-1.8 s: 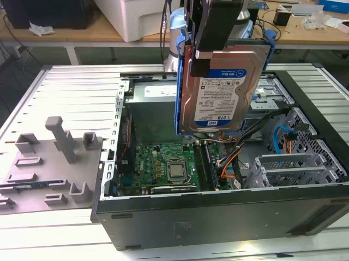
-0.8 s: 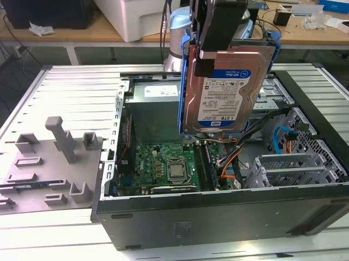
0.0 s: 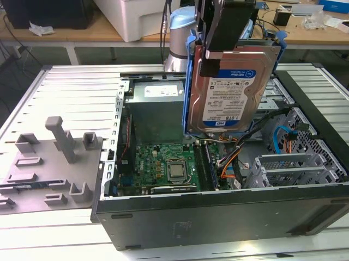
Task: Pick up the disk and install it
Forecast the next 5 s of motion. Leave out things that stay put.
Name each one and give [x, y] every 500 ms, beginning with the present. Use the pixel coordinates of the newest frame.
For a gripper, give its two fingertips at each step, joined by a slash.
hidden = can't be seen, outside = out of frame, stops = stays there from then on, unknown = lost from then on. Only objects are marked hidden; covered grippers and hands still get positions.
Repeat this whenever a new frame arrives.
hard disk in blue caddy: [227, 88] [233, 87] [239, 89] [248, 91] [261, 94] [276, 96] [293, 98] [308, 101] stops
gripper: [206, 66]/[210, 77] [212, 66]/[216, 77] [218, 67]/[223, 78] [227, 68]/[233, 80] [239, 70]/[246, 82] [254, 72]/[262, 84] [270, 74]/[279, 86] [288, 76]/[298, 89] stops

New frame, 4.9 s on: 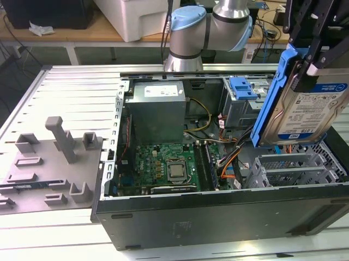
hard disk in blue caddy: [309, 101] [311, 102] [315, 102] [320, 103] [321, 104] [322, 104] [322, 104] stops
gripper: [289, 77]/[299, 89] [292, 77]/[302, 89] [295, 77]/[305, 90] [301, 78]/[311, 91] [302, 79]/[313, 91] stops

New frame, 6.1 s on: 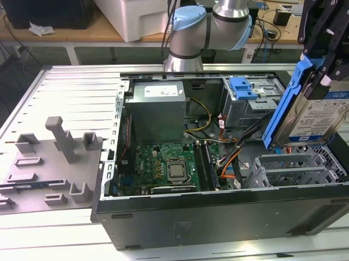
hard disk in blue caddy: [320, 108] [319, 110] [318, 111] [318, 113] [317, 115] [316, 117] [315, 119] [315, 121] [314, 122] stops
gripper: [302, 84]/[312, 96] [301, 85]/[312, 98] [301, 88]/[312, 100] [301, 91]/[312, 103] [301, 93]/[311, 105] [300, 95]/[310, 107] [299, 96]/[309, 109] [299, 98]/[309, 111] [299, 100]/[308, 113] [299, 101]/[308, 114] [299, 103]/[308, 116]

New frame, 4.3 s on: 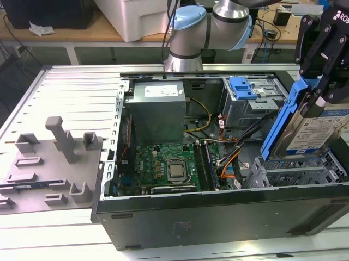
hard disk in blue caddy: [314, 123] [314, 124] [314, 125] [314, 126] [314, 127] [313, 127] [312, 128] [312, 129] [311, 130] [310, 132] [309, 133]
gripper: [299, 100]/[308, 113] [299, 102]/[308, 115] [299, 104]/[308, 117] [299, 105]/[308, 118] [298, 105]/[308, 119] [298, 106]/[307, 120] [297, 108]/[307, 121] [297, 109]/[306, 122] [296, 110]/[306, 123] [296, 111]/[305, 124] [295, 113]/[304, 126]

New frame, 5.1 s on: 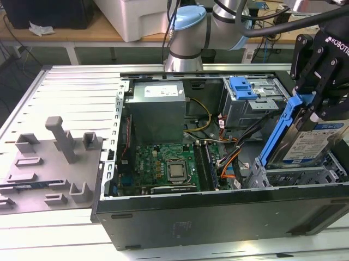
hard disk in blue caddy: [309, 133] [309, 134] [308, 136] [307, 137] [306, 138] [305, 140] [305, 141] [303, 143] [302, 145] [301, 146] [300, 148]
gripper: [295, 113]/[304, 126] [294, 115]/[303, 128] [293, 116]/[302, 129] [292, 118]/[301, 131] [292, 119]/[300, 132] [291, 121]/[299, 134] [290, 123]/[298, 136] [288, 125]/[297, 138] [287, 127]/[295, 140] [286, 129]/[294, 142] [285, 131]/[293, 144]

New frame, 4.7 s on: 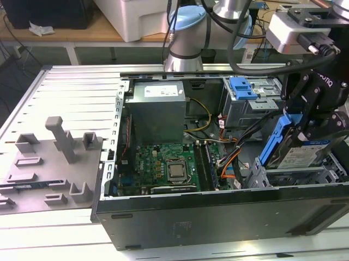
hard disk in blue caddy: [300, 147] [300, 148] [293, 160] [281, 179] stops
gripper: [286, 130]/[294, 143] [285, 131]/[293, 144] [285, 131]/[293, 144] [284, 127]/[296, 146] [284, 127]/[296, 147] [284, 127]/[296, 147] [284, 127]/[296, 147] [284, 127]/[295, 147] [284, 127]/[295, 146] [286, 126]/[295, 140] [297, 123]/[305, 137]

